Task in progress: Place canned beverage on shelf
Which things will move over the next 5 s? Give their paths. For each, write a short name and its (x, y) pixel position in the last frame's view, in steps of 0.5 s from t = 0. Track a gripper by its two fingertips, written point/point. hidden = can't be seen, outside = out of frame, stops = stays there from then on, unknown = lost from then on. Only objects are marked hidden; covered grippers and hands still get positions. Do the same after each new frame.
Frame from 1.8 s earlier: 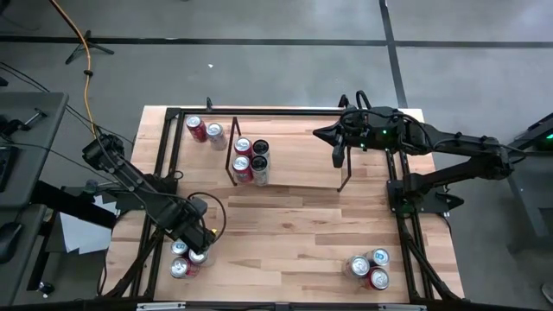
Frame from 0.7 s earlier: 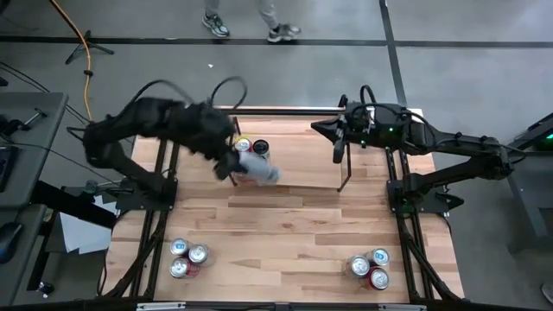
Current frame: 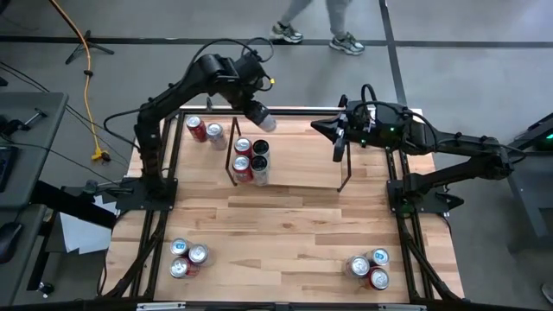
tall silver can with black lid: (263, 119) (264, 131) (262, 135) (261, 139) stops
robot's left gripper: (249, 110)/(257, 116) (252, 120)/(260, 126) (252, 120)/(260, 126) (248, 131)/(256, 138) (251, 129)/(260, 137) (254, 129)/(264, 139) (247, 102)/(257, 114) (215, 123)/(217, 125) (211, 149)/(211, 149) (223, 145)/(223, 145) (231, 144)/(231, 144)

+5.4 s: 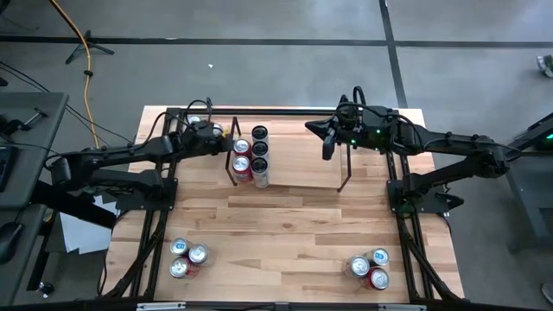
robot's left gripper: (234, 143)/(234, 143) (236, 141)/(236, 141) (229, 130)/(229, 130) (225, 104)/(225, 104) (223, 116)/(223, 117) (215, 128)/(215, 128) (215, 123)/(215, 127) (214, 118)/(217, 131) (213, 116)/(217, 131) stops
robot's right gripper: (306, 124)/(306, 124) (306, 123)/(306, 123) (306, 123)/(306, 123) (306, 123)/(306, 123) (306, 123)/(306, 123) (306, 123)/(306, 123) (306, 123)/(306, 123) (304, 125)/(307, 121) (302, 131)/(313, 116) (362, 114)/(385, 114) (367, 118)/(387, 125)

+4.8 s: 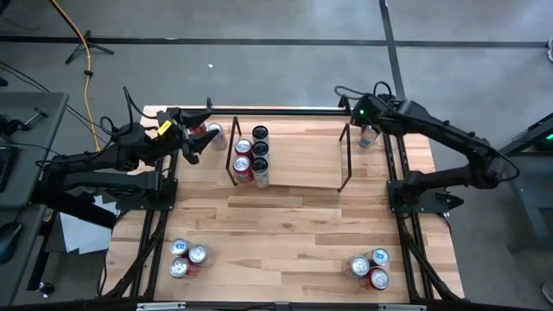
slim silver and blue can: (369, 136) (369, 136) (369, 136) hidden hidden (304, 136) (290, 157) (288, 164) stops
robot's right gripper: (362, 118)/(383, 122) (368, 121)/(388, 129) (368, 125)/(384, 132) (371, 126)/(382, 129) (367, 90)/(380, 91) (298, 133)/(308, 125) (284, 162)/(290, 151) (282, 167)/(289, 155) (277, 164)/(285, 150) (294, 160)/(297, 147) (309, 169)/(309, 168)

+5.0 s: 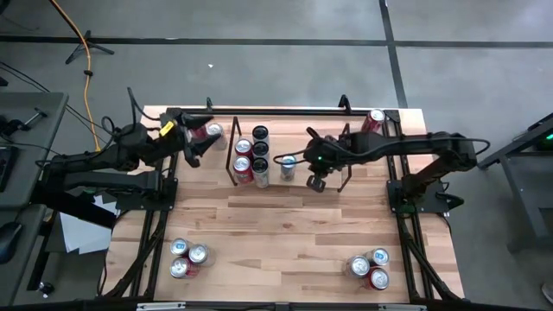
slim silver and blue can: (288, 168) (288, 168) (285, 167) (281, 166) stops
robot's left gripper: (215, 118)/(220, 134) (224, 161)/(224, 161) (224, 158)/(224, 158) (225, 158)/(225, 158) (225, 157)/(225, 157) (225, 157)/(225, 157) (225, 154)/(225, 154) (225, 155)/(225, 155) (225, 153)/(225, 153) (224, 149)/(224, 151) (218, 144)/(219, 159)
robot's right gripper: (309, 169)/(309, 168) (306, 173)/(306, 173) (296, 168)/(296, 168) (289, 164)/(289, 164) (285, 163)/(285, 163) (293, 162)/(293, 162) (309, 152)/(309, 152) (303, 153)/(303, 153) (311, 147)/(311, 147) stops

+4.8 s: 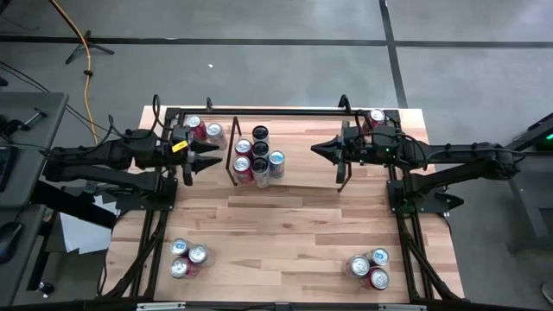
robot's left gripper: (219, 148)/(221, 157) (220, 148)/(220, 167) (184, 198)/(194, 212) (162, 244)/(180, 256) (168, 237)/(184, 253) (174, 235)/(184, 255) (172, 233)/(181, 253) (171, 231)/(182, 246) (170, 236)/(182, 251) (173, 238)/(184, 254) (174, 238)/(181, 248)
robot's right gripper: (311, 148)/(311, 148) (311, 148)/(311, 148) (315, 137)/(315, 137) (320, 136)/(320, 136) stops

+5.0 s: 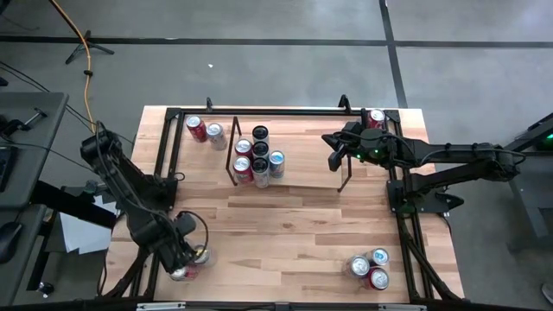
slim silver and blue can: hidden hidden hidden (262, 152) (278, 149) (284, 148) (284, 148) (290, 138) stops
robot's left gripper: (174, 238)/(181, 248) (171, 211)/(178, 218) (207, 175)/(211, 183) (263, 137)/(267, 147) (275, 140)/(278, 151) (275, 140)/(278, 150) (275, 138)/(278, 150) (269, 130)/(272, 144) (245, 114)/(251, 127) (234, 111)/(237, 122) (234, 111)/(237, 122)
robot's right gripper: (322, 136)/(322, 136) (323, 134)/(323, 134) (316, 135)/(316, 135) (315, 138)/(320, 125) (295, 160)/(301, 136) (279, 159)/(285, 136) (278, 154)/(283, 137) (288, 147)/(291, 135) (308, 144)/(314, 135) (287, 139)/(294, 131) (282, 143)/(289, 135)

